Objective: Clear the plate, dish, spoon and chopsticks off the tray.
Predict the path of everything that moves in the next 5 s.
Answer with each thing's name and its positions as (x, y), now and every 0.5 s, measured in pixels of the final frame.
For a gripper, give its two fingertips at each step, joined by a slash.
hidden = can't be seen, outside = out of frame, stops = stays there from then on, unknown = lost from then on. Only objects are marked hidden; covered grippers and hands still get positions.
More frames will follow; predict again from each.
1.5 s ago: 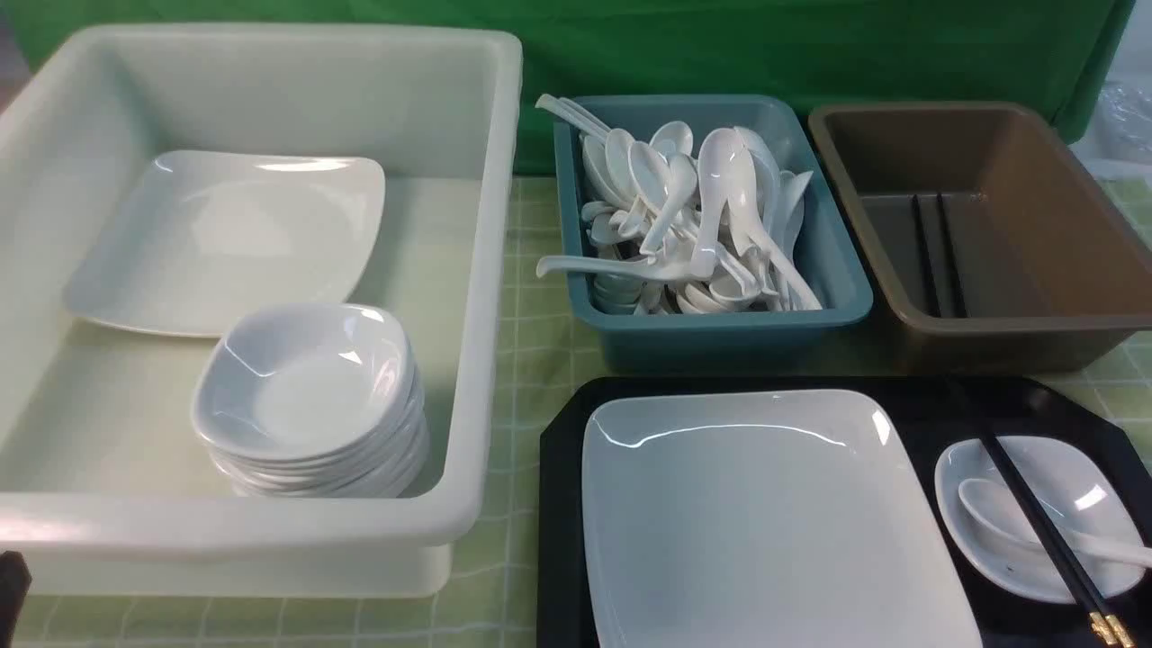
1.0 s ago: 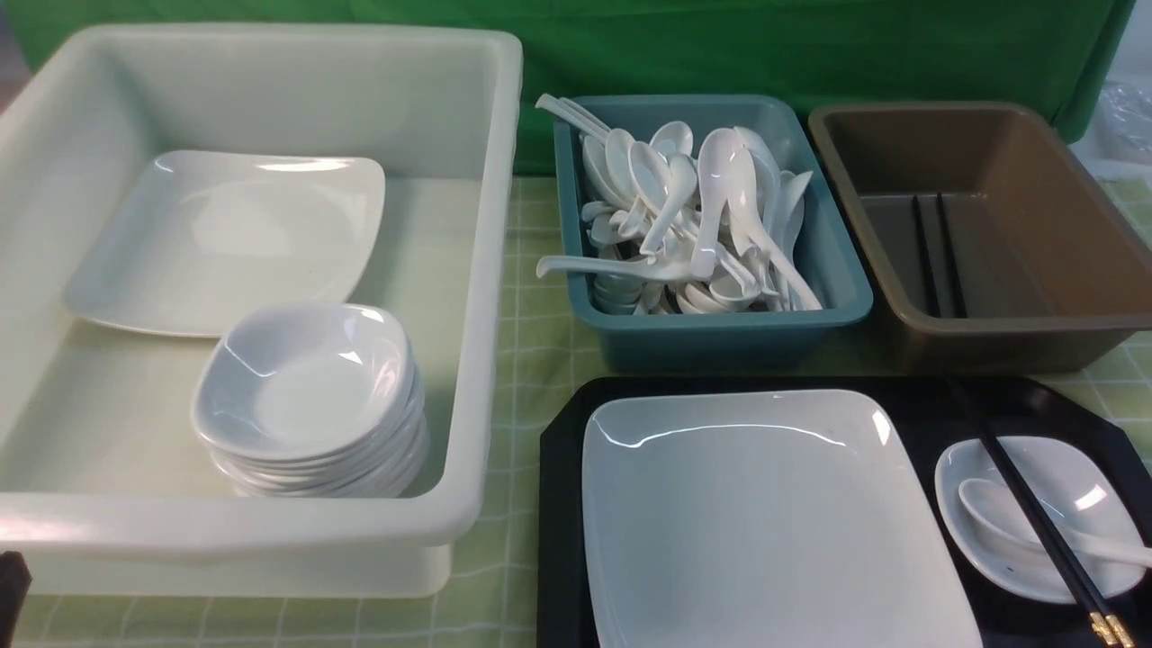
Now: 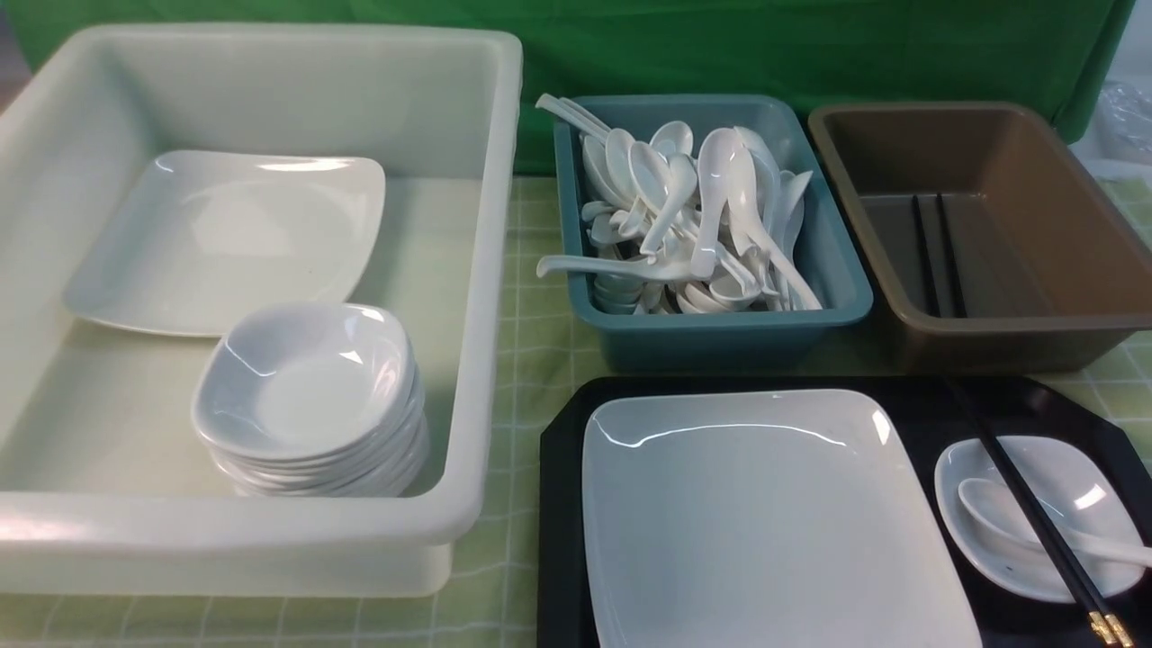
black chopsticks with gold ends: (1039, 517) (1039, 517) (1039, 517) (1039, 517) (1039, 517) (1042, 522) (1013, 407) (983, 122) (970, 254) stops
robot's left gripper: outside (385, 397)/(388, 399) (430, 388)/(433, 391) (369, 361)/(373, 364) (334, 374)/(337, 378) (334, 374)/(337, 377) (317, 281)/(321, 284) (305, 237)/(309, 240) (305, 256)/(309, 259) (320, 292)/(324, 295) (321, 302)/(325, 306)
robot's right gripper: outside outside outside (1069, 562)/(1109, 553) (1044, 571)/(1110, 563) (1059, 583)/(1080, 578) (1021, 452)/(1041, 445) (958, 187)/(977, 190) (1008, 220)/(1042, 216) (1092, 588)/(1125, 527) (1078, 559)/(1091, 486)

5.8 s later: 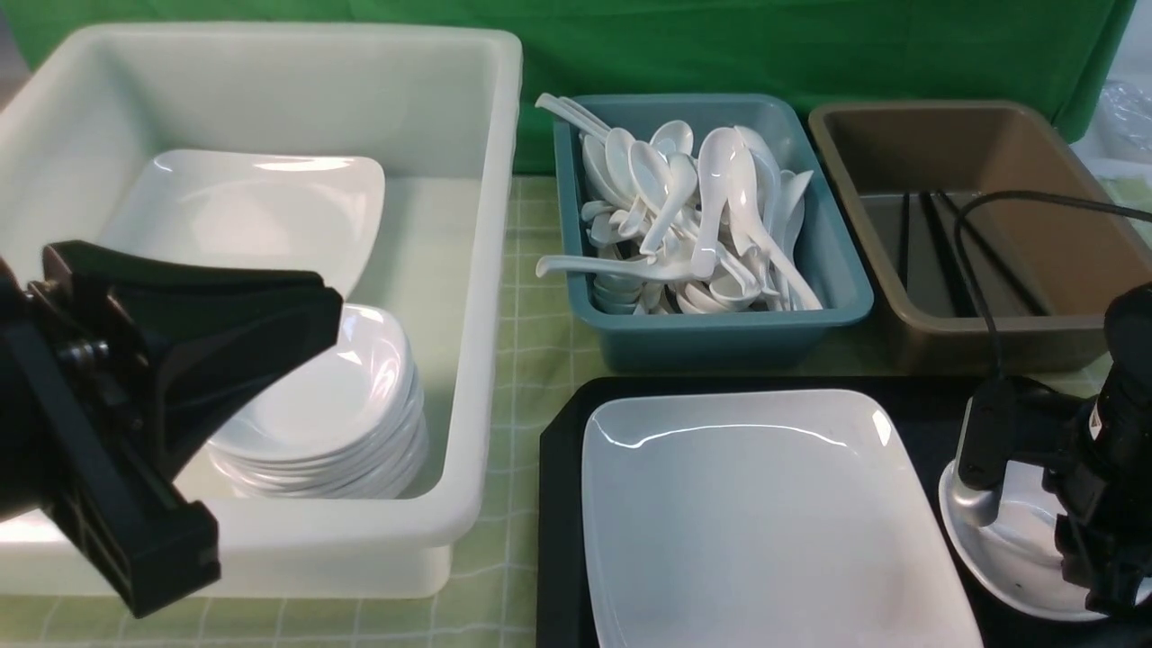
white soup spoon: (1046, 535) (902, 256) (794, 166) (787, 207) stops
small white dish: (1046, 531) (1046, 531) (1046, 531) (1046, 531) (1046, 531) (982, 422) (918, 313) hidden (299, 373) stops
robot's left gripper: (321, 305)/(325, 308) (319, 289)/(323, 292) (310, 253)/(314, 256) (302, 265)/(306, 269) (305, 283)/(309, 286) (306, 287)/(310, 290) (169, 288)/(174, 291) outside outside (490, 509)/(492, 513) outside
robot's right gripper: (1082, 573)/(1085, 540) (857, 252)/(886, 238) (751, 137)/(810, 139) (984, 444)/(1037, 396) (1007, 637)/(1046, 567) (1021, 590)/(1032, 569) (731, 312)/(738, 301) (306, 389)/(309, 370) (388, 430)/(411, 327) (928, 391)/(937, 380) outside

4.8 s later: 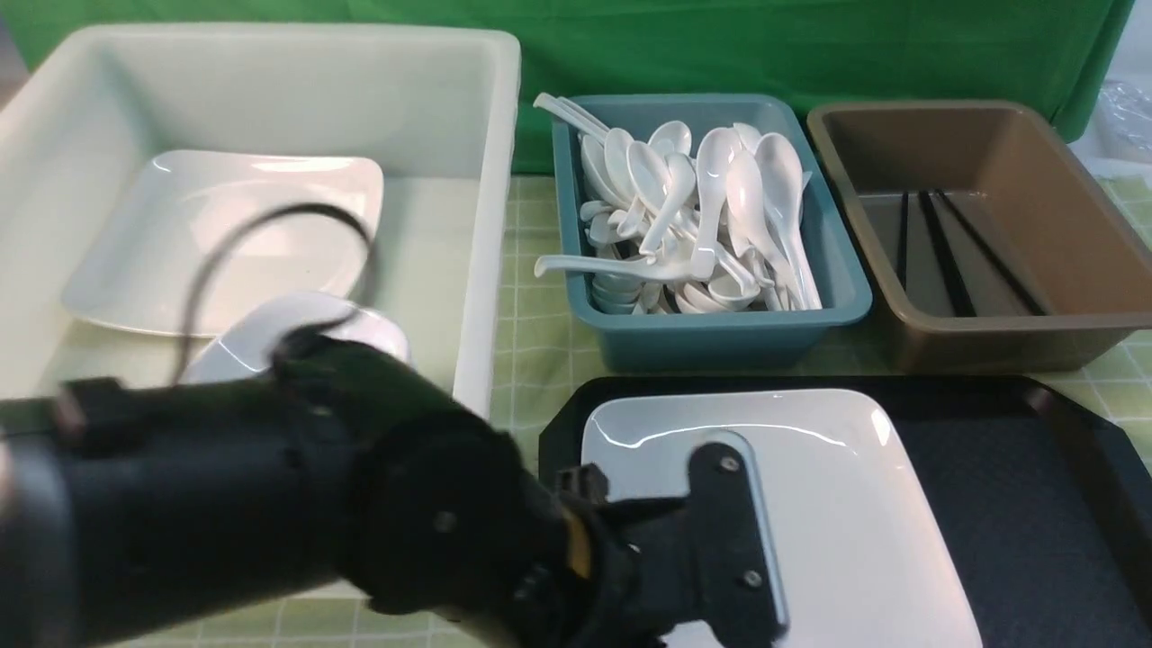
white square plate: (770, 533) (770, 533) (770, 533) (782, 534) (765, 544) (837, 396) (477, 90) (320, 157) (198, 212) (213, 220) (221, 226)
robot's left gripper: outside outside outside outside (727, 613)/(727, 621) (741, 487)/(741, 496) (427, 163)/(429, 170) (236, 191)/(240, 195) (272, 210)/(275, 213) (290, 231)/(306, 248) (286, 204)/(334, 247)
robot's right gripper: outside outside outside outside outside outside outside outside (1145, 367)/outside (1126, 433)/(1139, 420) (1123, 464)/(1135, 451)

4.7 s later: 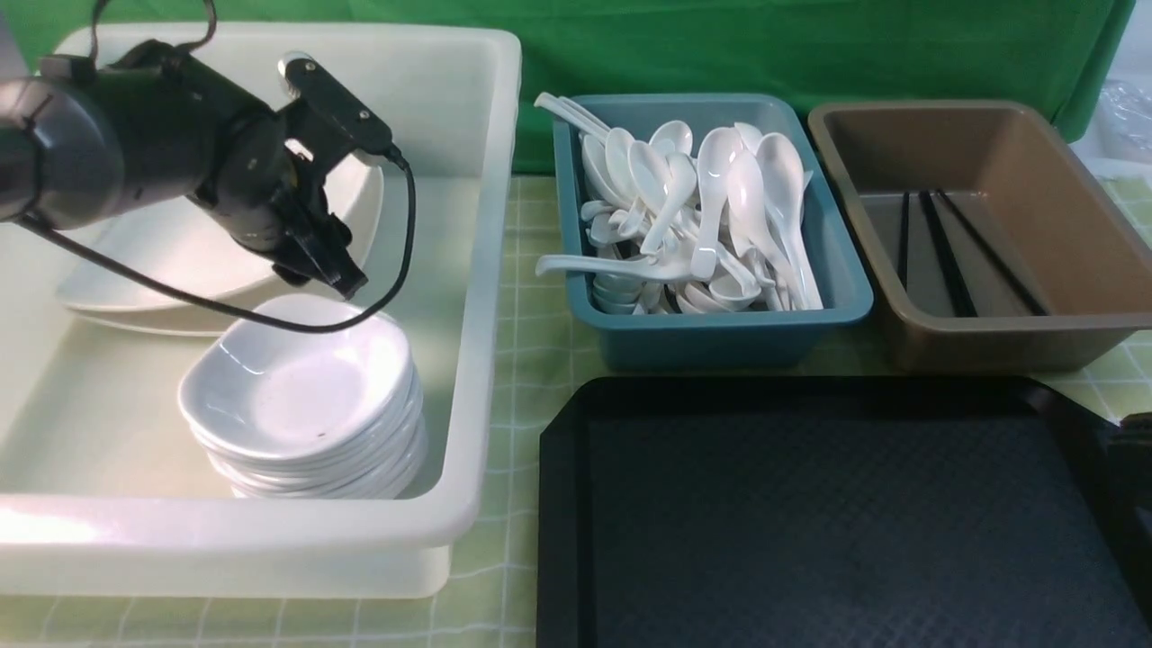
robot's left gripper: (288, 227)/(321, 258) (279, 164)/(332, 206) (325, 45)/(326, 46) (106, 290)/(108, 292) (130, 348)/(132, 349) (130, 348)/(132, 349) (132, 348)/(134, 350) (132, 348)/(134, 350) (114, 332)/(117, 334) outside outside
robot's right gripper: (1126, 456)/(1139, 442) (1123, 464)/(1135, 451) (1126, 469)/(1139, 454) (1138, 473)/(1142, 468) outside outside outside outside stops

